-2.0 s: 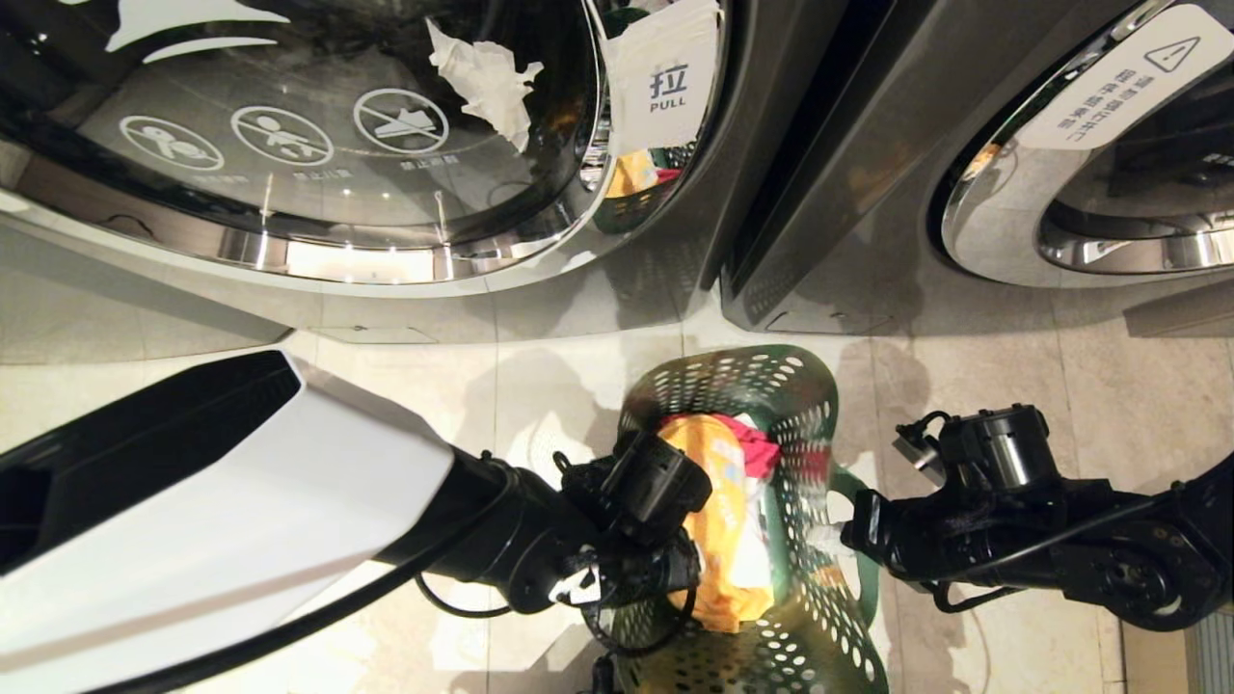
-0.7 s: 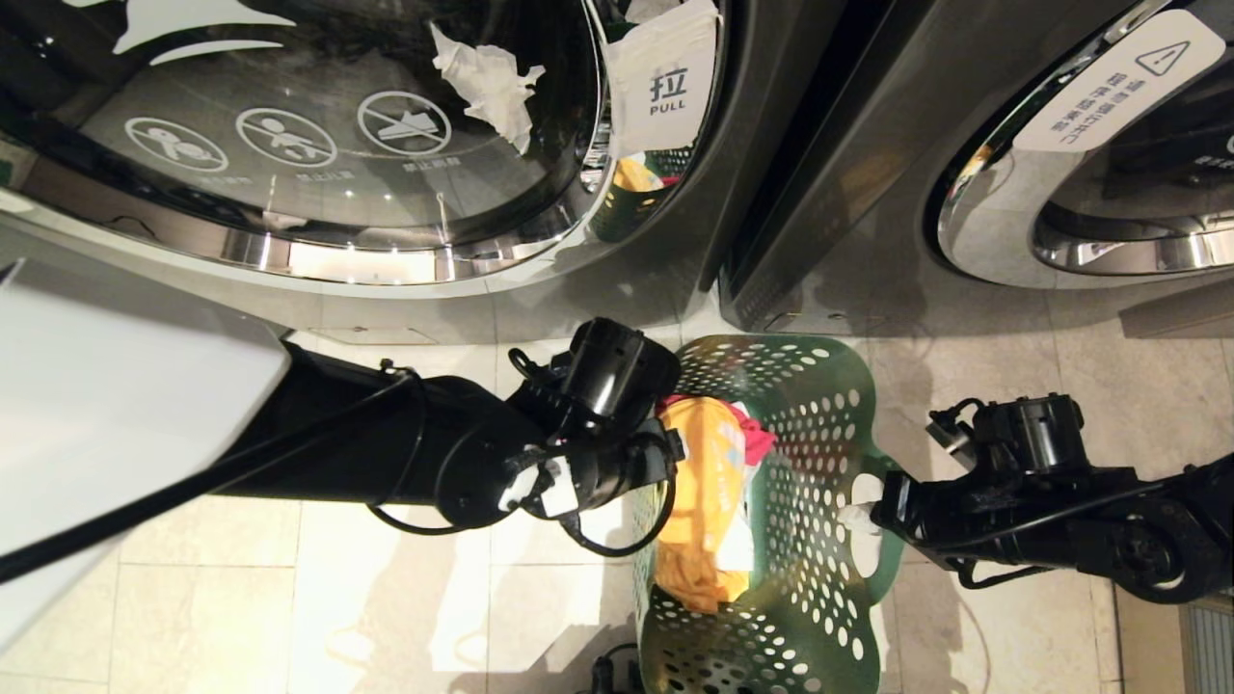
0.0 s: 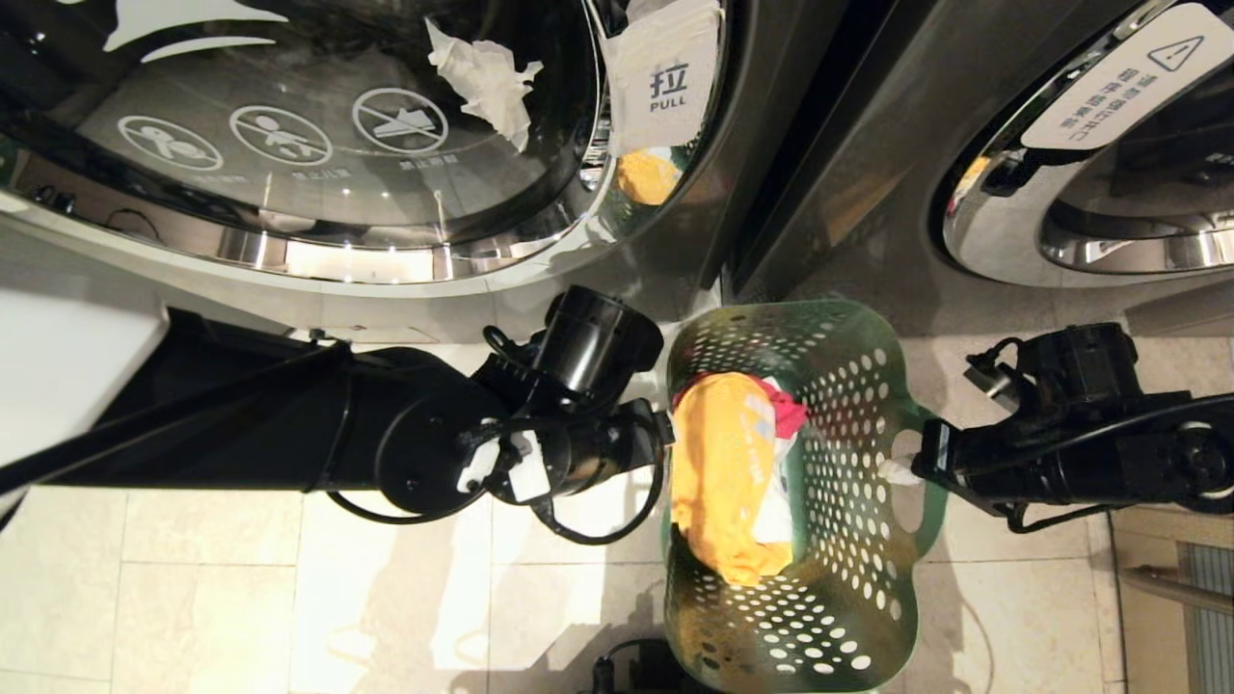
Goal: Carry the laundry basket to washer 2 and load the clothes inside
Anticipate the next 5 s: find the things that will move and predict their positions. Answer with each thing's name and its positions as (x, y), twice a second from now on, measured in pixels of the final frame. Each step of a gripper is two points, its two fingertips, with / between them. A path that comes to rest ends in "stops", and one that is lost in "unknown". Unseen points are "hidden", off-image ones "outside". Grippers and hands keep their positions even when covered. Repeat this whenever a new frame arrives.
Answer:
green perforated laundry basket: (800, 495) (834, 489) (859, 484) (873, 483) (883, 487) (887, 481) (892, 470) stops
robot's left gripper: (581, 464)/(677, 437) (572, 471)/(669, 444) (574, 473)/(671, 447) (577, 475)/(673, 450) (577, 478)/(674, 453) (578, 478)/(675, 453) (578, 479)/(675, 454) (577, 480)/(674, 456) (569, 477)/(667, 451) (552, 439)/(619, 418) (426, 404)/(429, 403)
robot's right gripper: (883, 468)/(889, 471) (919, 457)/(925, 460) (959, 465)/(965, 468) (976, 448)/(981, 450) (992, 448)/(998, 451) (999, 444)/(1005, 447) (1003, 428)/(1009, 430) (986, 436)/(1023, 452) (996, 455)/(1063, 478) (1060, 422)/(1117, 432) (1108, 431)/(1111, 431)

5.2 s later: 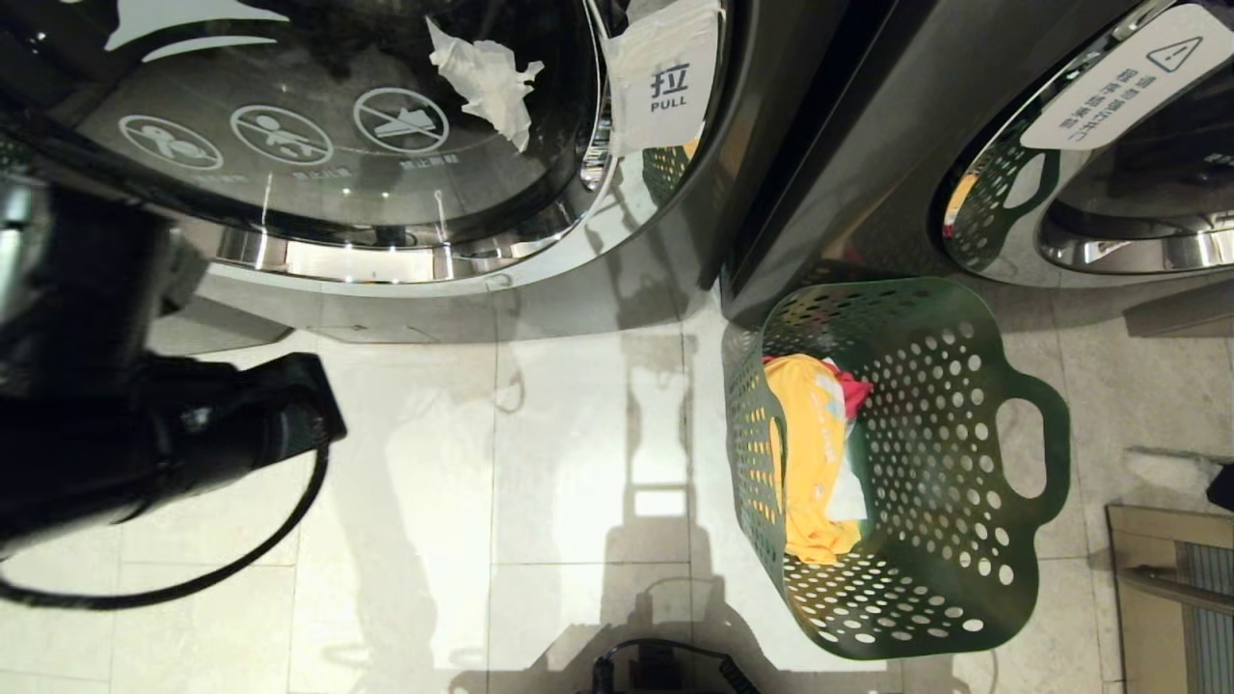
green perforated laundry basket: (893, 467) (893, 467) (893, 467) (893, 467) (893, 467) (893, 467) (893, 467) (893, 467) (887, 470) (867, 484) (851, 502)
round chrome-rimmed washer door: (324, 93) (324, 93) (324, 93) (324, 93) (324, 93) (324, 93) (324, 93) (324, 93) (329, 98) (352, 121) (377, 150)
robot's left gripper: (331, 415)/(336, 413) outside outside outside outside outside stops
robot's right gripper: (1137, 450)/(1140, 449) outside outside outside outside outside stops

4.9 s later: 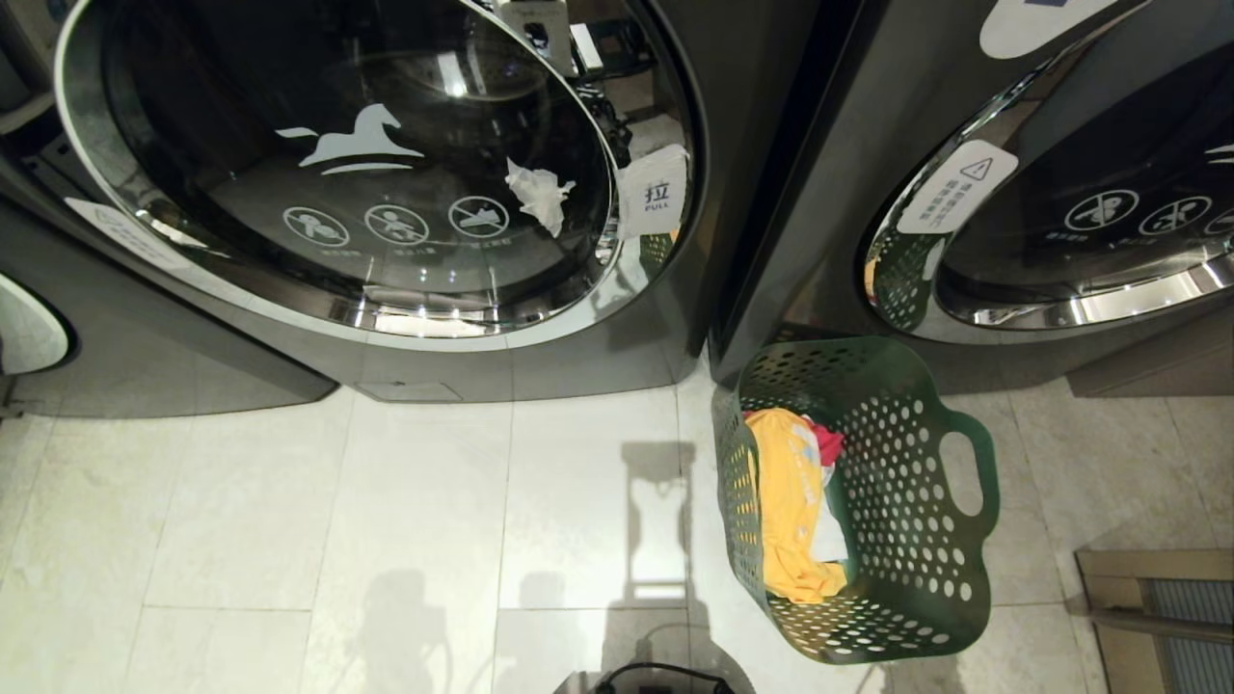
green perforated laundry basket: (854, 497) (841, 516) (830, 537) (823, 559) (818, 581) (814, 600) (812, 603) (808, 604) (776, 605) (723, 605) (693, 606)
round chrome-rimmed washer door: (370, 141) (395, 176) (424, 217) (450, 264) (475, 310) (491, 345) (493, 352) (489, 353) (455, 353) (400, 353) (376, 352)

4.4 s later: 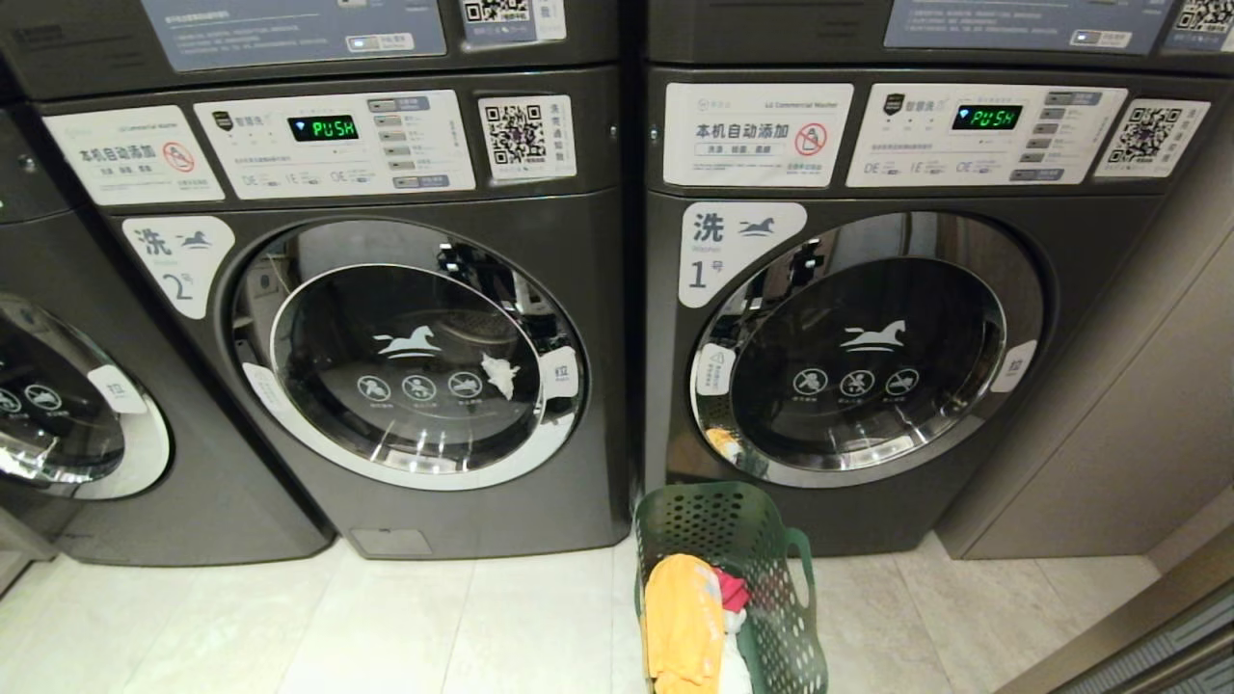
green perforated laundry basket: (729, 605) (699, 606) (668, 607) (635, 608) (563, 613) (505, 617) stops
round chrome-rimmed washer door: (405, 353) (381, 352) (358, 351) (327, 355) (199, 415) (96, 463) stops
robot's left gripper: outside outside outside outside outside outside outside outside outside/(96, 380) (61, 523)/(139, 492) (146, 487)/(211, 486)

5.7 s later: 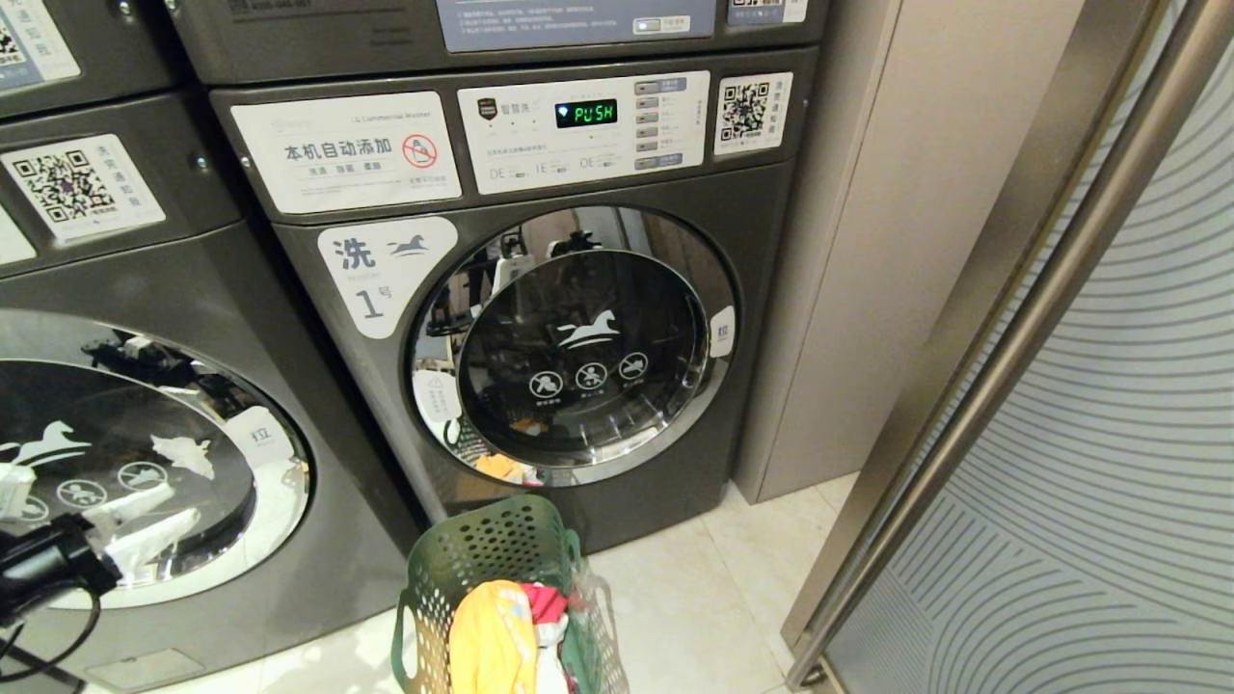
robot's left gripper: (174, 496)/(201, 524) (202, 477)/(226, 516) (225, 450)/(259, 480) (228, 441)/(269, 467) (245, 437)/(283, 461) (259, 439)/(287, 465) (262, 438)/(290, 466) (273, 438)/(300, 466) (282, 442)/(297, 483) (285, 452)/(294, 499) (209, 469)/(225, 512)

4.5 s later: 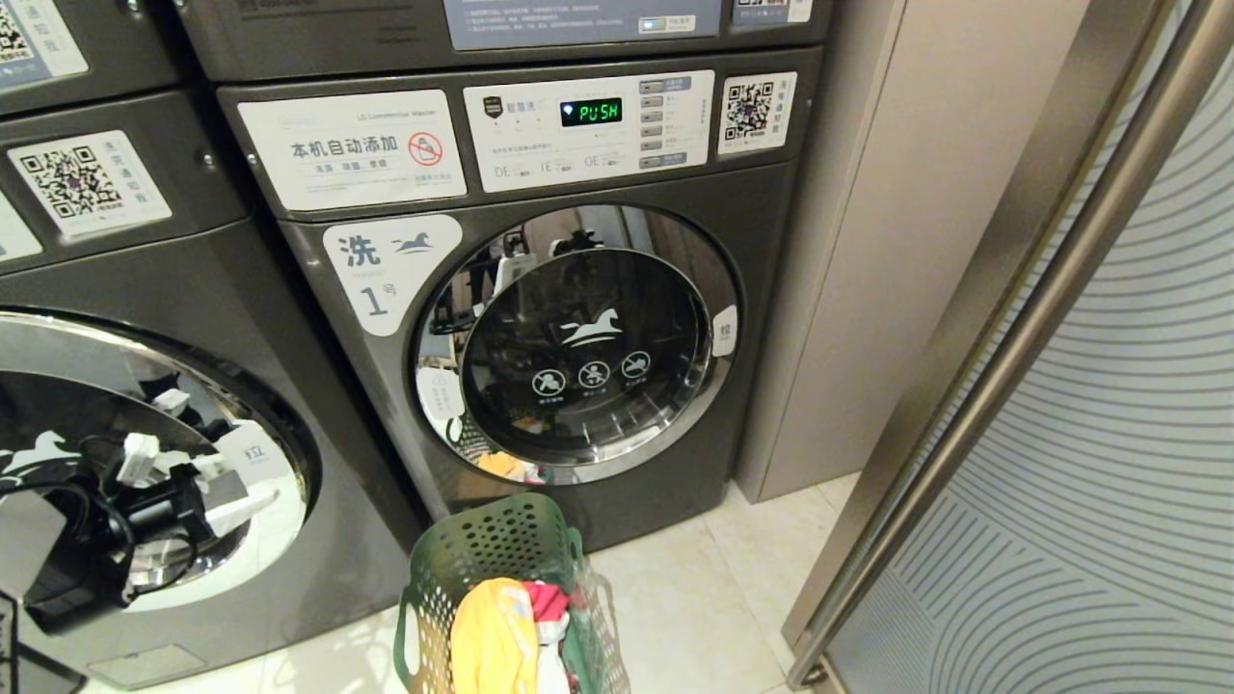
round chrome-rimmed washer door: (95, 467) (91, 472) (85, 486) (67, 535) (41, 600) (19, 636) (9, 650) (6, 657) (11, 645) (18, 636) (22, 632)
robot's left gripper: (283, 453)/(292, 500) (203, 471)/(219, 514) (56, 489)/(85, 527) outside outside outside outside (26, 354)/(144, 322) (126, 634)/(245, 661) outside outside

